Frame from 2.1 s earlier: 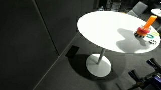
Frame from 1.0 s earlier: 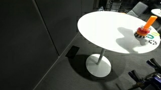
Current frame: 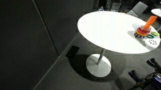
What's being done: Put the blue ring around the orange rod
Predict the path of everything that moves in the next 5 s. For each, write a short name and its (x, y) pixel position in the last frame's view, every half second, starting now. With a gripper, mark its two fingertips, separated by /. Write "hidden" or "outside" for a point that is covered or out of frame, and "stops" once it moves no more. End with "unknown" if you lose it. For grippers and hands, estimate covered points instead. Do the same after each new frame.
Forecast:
gripper: outside outside outside/(157, 16) outside/(151, 21) (160, 25)/(148, 24) (160, 25)/(148, 24) outside/(149, 25) outside/(150, 25) outside/(151, 26) (160, 28)/(149, 27) (160, 28)/(148, 27)

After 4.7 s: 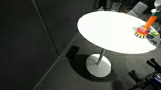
gripper: (160, 28)/(148, 27) (159, 28)/(147, 28) (158, 29)/(146, 28) (158, 29)/(146, 28) (158, 29)/(146, 29) (158, 30)/(146, 29) (157, 30)/(146, 29) (156, 30)/(145, 29) (154, 31)/(145, 29) (150, 31)/(146, 30) (151, 28)/(147, 27)

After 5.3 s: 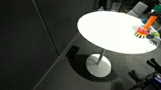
blue ring: (146, 22) (150, 16) (154, 10) (157, 7) (157, 9) (156, 11) (156, 13) (156, 15) (156, 15) stops
gripper: (152, 24)/(148, 23) (155, 15)/(151, 14) outside/(157, 8) outside outside/(159, 12) outside/(160, 13) outside/(160, 14) outside/(160, 16) outside/(160, 16) outside/(160, 16) outside/(159, 17)

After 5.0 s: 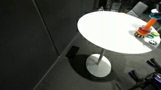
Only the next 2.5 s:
blue ring: (155, 16) (148, 25) stops
gripper: outside/(159, 17) outside/(156, 16) outside/(158, 16) outside outside outside

